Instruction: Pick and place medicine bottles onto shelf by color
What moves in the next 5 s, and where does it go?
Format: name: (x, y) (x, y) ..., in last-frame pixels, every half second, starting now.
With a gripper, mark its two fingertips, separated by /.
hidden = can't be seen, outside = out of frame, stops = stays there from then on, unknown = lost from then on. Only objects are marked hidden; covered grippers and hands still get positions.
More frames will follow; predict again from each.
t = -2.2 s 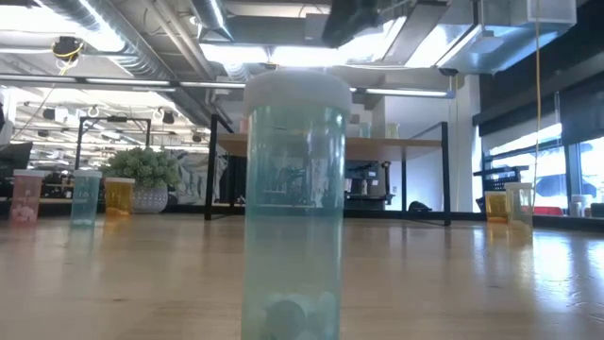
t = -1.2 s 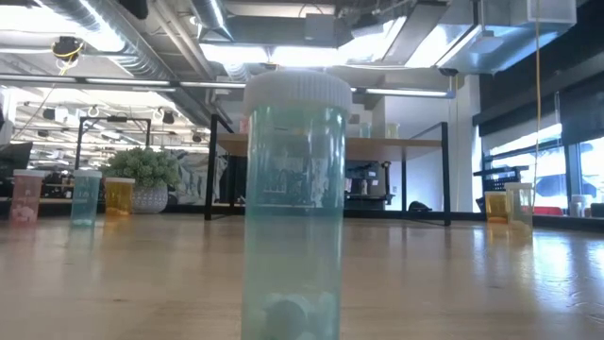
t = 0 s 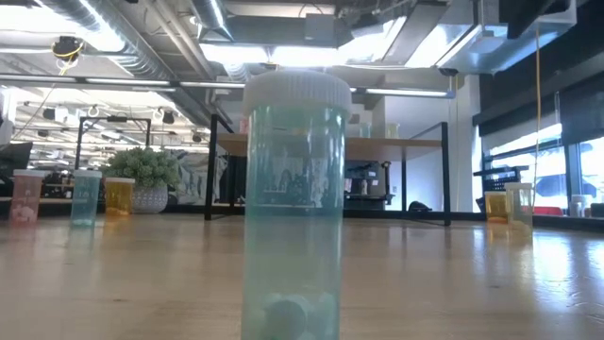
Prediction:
robot's right gripper: (505, 24)/(513, 39) (542, 32)/(547, 49) (525, 42)/(534, 56) (521, 46)/(528, 61) (520, 46)/(528, 61) (521, 50)/(524, 59) (524, 45)/(529, 59) (519, 65)/(521, 80) (503, 111)/(507, 118) (534, 133)/(533, 137) (518, 133)/(520, 141)

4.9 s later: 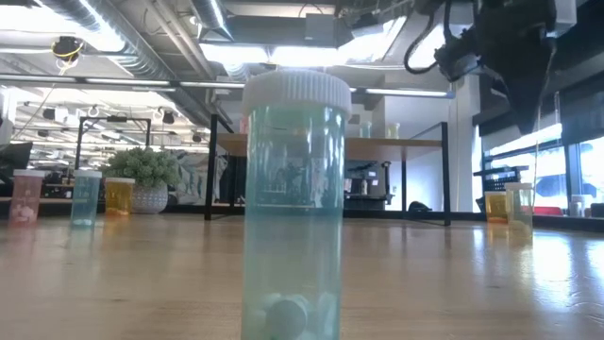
pale yellow pill bottle: (519, 207) (519, 207) (519, 207) (519, 207) (519, 207) (519, 207) (517, 207) (516, 207) (503, 179) (485, 145) (454, 108)
robot's right gripper: (525, 126)/(526, 134) (530, 170)/(532, 174) (523, 179)/(523, 182) (512, 180)/(515, 183) (510, 180)/(514, 183) (506, 180)/(508, 183) (520, 204)/(524, 207) (518, 204)/(521, 208) (523, 204)/(525, 207) (489, 158)/(492, 163) (451, 81)/(456, 87)

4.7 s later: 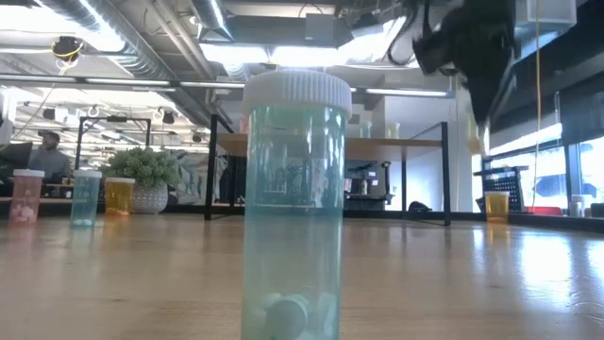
pale yellow pill bottle: (478, 131) (437, 92) (417, 92) (410, 117) (405, 127) (402, 127) stops
robot's right gripper: (479, 122)/(481, 128) (431, 72)/(436, 78) (408, 95)/(415, 98) (408, 123)/(413, 125) (404, 128)/(409, 129) (403, 130)/(410, 131) (400, 127)/(408, 129) (406, 101)/(414, 104) (404, 78)/(410, 87) (399, 101)/(399, 102) (392, 130)/(392, 130)

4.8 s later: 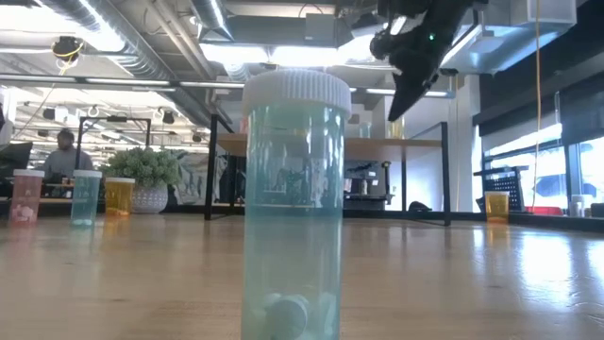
robot's right gripper: (390, 122)/(390, 122) (387, 126)/(387, 126) (390, 128)/(390, 128) (394, 128)/(394, 128) (395, 127)/(395, 127) (400, 133)/(400, 133) (401, 131)/(401, 131) (401, 130)/(401, 130) (395, 131)/(395, 131) (383, 97)/(383, 97) (383, 30)/(383, 30)

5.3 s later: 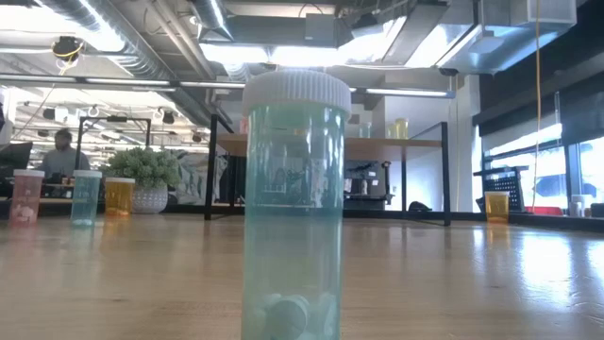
robot's left gripper: outside (148, 10)/(148, 6) (145, 8)/(146, 4) (144, 10)/(144, 8) (134, 14)/outside (121, 36)/(128, 22) (121, 36)/(128, 22) (118, 38)/(119, 26) (130, 42)/(132, 32) (129, 41)/(132, 31) (122, 32)/(120, 20)

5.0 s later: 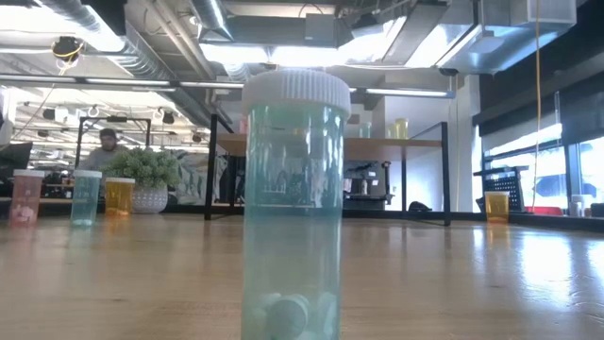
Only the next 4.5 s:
robot's left gripper: (122, 32)/(120, 20) (119, 31)/(115, 19) (110, 27)/(101, 13) (107, 26)/(96, 11) (101, 24)/(90, 8) stops
robot's right gripper: outside outside outside outside outside outside outside outside/(301, 13) outside/(286, 66) (360, 32)/(287, 112)

